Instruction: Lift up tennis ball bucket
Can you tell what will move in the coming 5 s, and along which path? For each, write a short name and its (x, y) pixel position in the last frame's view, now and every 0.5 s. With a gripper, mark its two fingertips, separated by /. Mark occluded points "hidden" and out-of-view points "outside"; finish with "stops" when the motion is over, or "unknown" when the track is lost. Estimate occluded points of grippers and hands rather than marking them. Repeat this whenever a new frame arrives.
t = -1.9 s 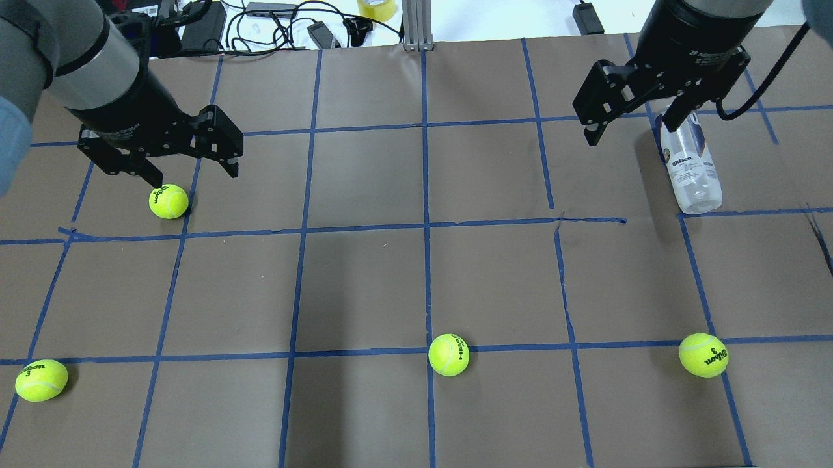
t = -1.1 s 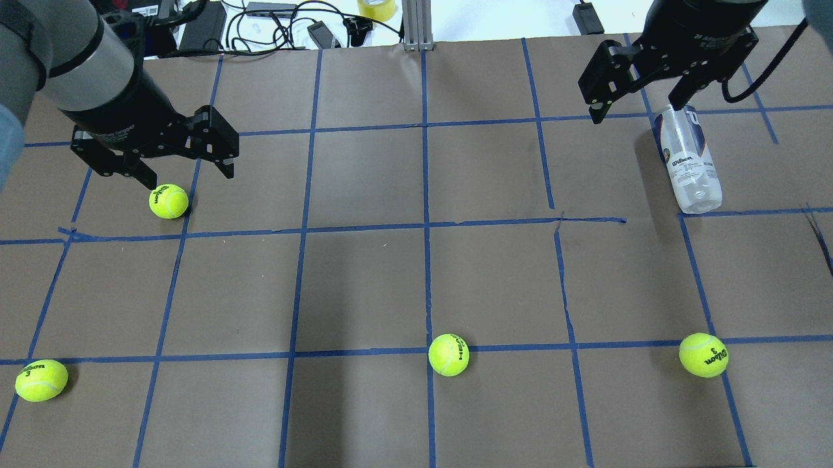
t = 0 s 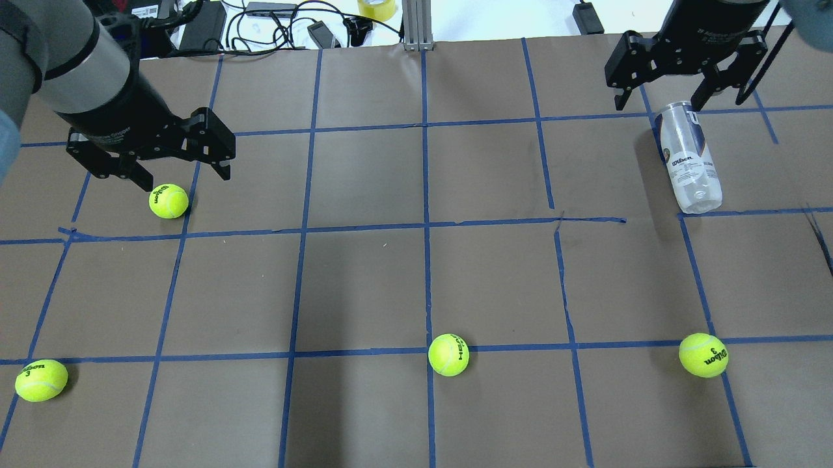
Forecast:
clear tennis ball can: (689, 157) (689, 157) (689, 157) (689, 158) (691, 158) (691, 146) (603, 141) (521, 149) (440, 159) (410, 175) (400, 195)
robot's left gripper: (153, 183)/(224, 172) (150, 179)/(219, 167) (143, 182)/(212, 169) (148, 183)/(215, 170) (147, 182)/(216, 169) (148, 183)/(216, 170) (146, 182)/(215, 170) (142, 181)/(211, 168) (123, 176)/(192, 161) (111, 178)/(179, 165) (97, 187)/(168, 175)
robot's right gripper: (648, 87)/(709, 89) (668, 87)/(718, 88) (660, 106)/(706, 105) (655, 118)/(700, 117) (655, 123)/(693, 121) (650, 108)/(686, 105) (552, 108)/(585, 94) (436, 141)/(460, 115) (380, 170)/(388, 136) (345, 202)/(344, 166) (351, 213)/(350, 174)

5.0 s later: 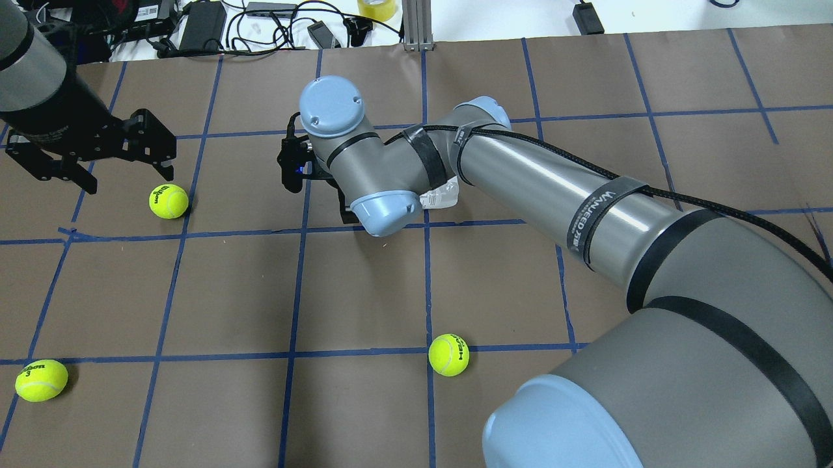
clear tennis ball can: (400, 195) (397, 195) (396, 195) (396, 195) (396, 195) (396, 195) (397, 194) (395, 172) (376, 113) (356, 111) (337, 128)
robot's left gripper: (97, 187)/(168, 175) (103, 185)/(172, 173) (142, 185)/(204, 168) (218, 174)/(266, 154) (274, 174)/(310, 153) (320, 186)/(351, 166) (346, 203)/(377, 183) (364, 181)/(376, 170) (366, 89)/(368, 87) (357, 85)/(359, 84) (346, 115)/(348, 116)
robot's right gripper: (352, 213)/(350, 174) (368, 193)/(369, 149) (443, 135)/(458, 90) (503, 114)/(532, 65) (557, 117)/(597, 73) (563, 111)/(631, 89) (571, 91)/(650, 96) (581, 85)/(661, 103) (585, 98)/(666, 96) (583, 106)/(663, 101) (584, 106)/(663, 101)

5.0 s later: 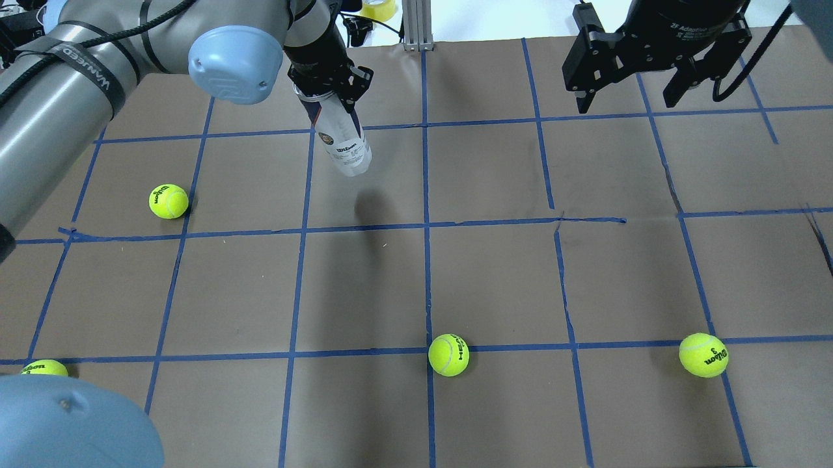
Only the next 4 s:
robot's left gripper: (346, 115)/(348, 116) (358, 121)/(360, 122) (360, 127)/(362, 128) (357, 127)/(369, 132) (350, 116)/(376, 126) (332, 92)/(382, 107) (285, 82)/(342, 95) (190, 98)/(252, 99) (147, 133)/(213, 128)

